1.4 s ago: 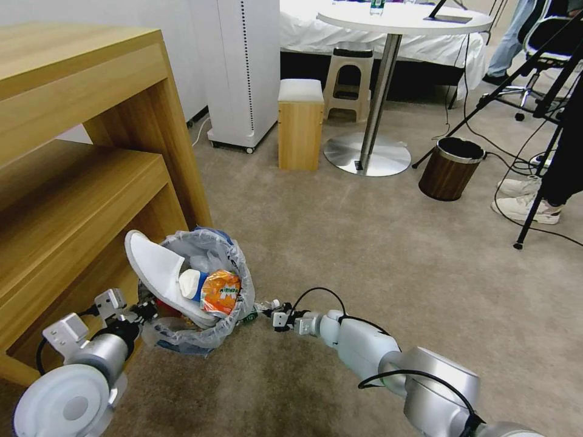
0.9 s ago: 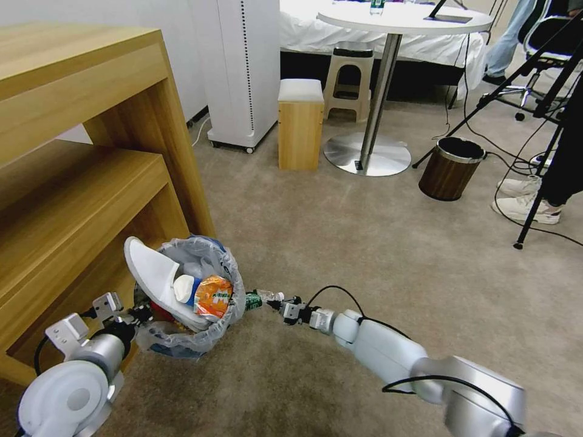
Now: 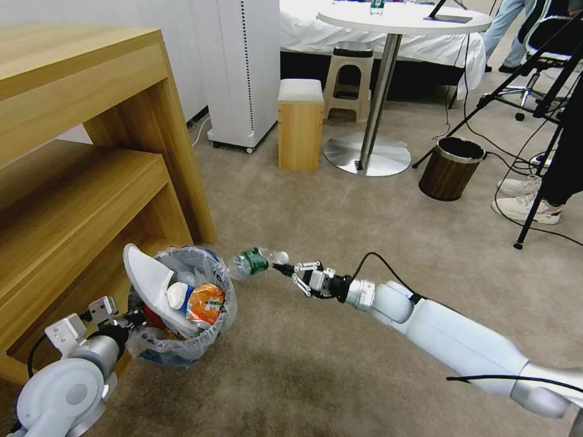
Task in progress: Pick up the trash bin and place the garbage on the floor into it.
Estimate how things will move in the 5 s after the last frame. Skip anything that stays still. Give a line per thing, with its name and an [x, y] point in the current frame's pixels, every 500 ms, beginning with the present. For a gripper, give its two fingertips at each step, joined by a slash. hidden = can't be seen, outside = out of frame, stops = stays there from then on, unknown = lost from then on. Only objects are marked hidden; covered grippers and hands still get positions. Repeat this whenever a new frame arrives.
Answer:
blue trash bin with plastic liner: [182, 306] [187, 303] [189, 300] [189, 298] [188, 300] [187, 315] [185, 342] [182, 353] [180, 350] stops
clear plastic bottle with green label: [257, 261] [213, 246] [179, 260] [181, 273] [193, 269] [198, 279] [199, 308] [194, 320] [192, 316] [190, 313] [189, 312]
robot's left gripper: [145, 305]/[145, 305] [150, 302]/[150, 301] [152, 299]/[153, 299] [153, 296]/[153, 296] [152, 297]/[152, 297] [151, 307]/[151, 307] [150, 342]/[150, 342] [148, 351]/[148, 351] [134, 344]/[151, 336] [103, 325]/[144, 308] [83, 304]/[129, 290]
robot's right gripper: [272, 264]/[272, 265] [236, 242]/[236, 242] [194, 269]/[194, 269] [211, 277]/[211, 277] [213, 262]/[208, 284] [223, 236]/[207, 282] [254, 201]/[230, 243] [307, 177]/[278, 210] [334, 167]/[302, 194] [366, 161]/[330, 183] [399, 166]/[361, 180]

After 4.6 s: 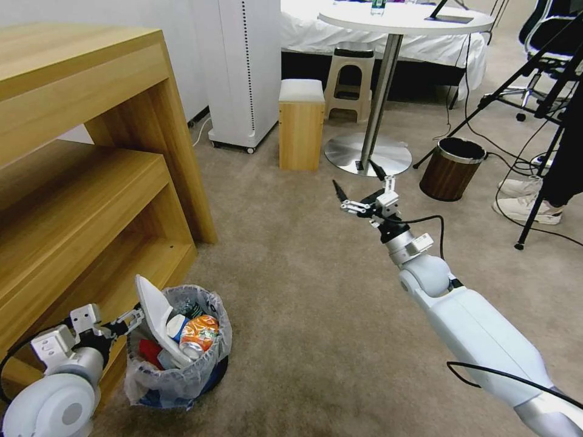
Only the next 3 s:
robot's left gripper: [99, 321]/[142, 305] [81, 303]/[128, 289] [82, 303]/[130, 289] [78, 296]/[132, 285] [77, 295]/[134, 288] [81, 298]/[138, 293] [87, 297]/[144, 293]
robot's right gripper: [372, 161]/[336, 181] [407, 166]/[368, 178] [450, 189]/[407, 194] [474, 216]/[430, 216] [498, 228]/[450, 225] [500, 233]/[452, 228] [481, 236]/[435, 230]

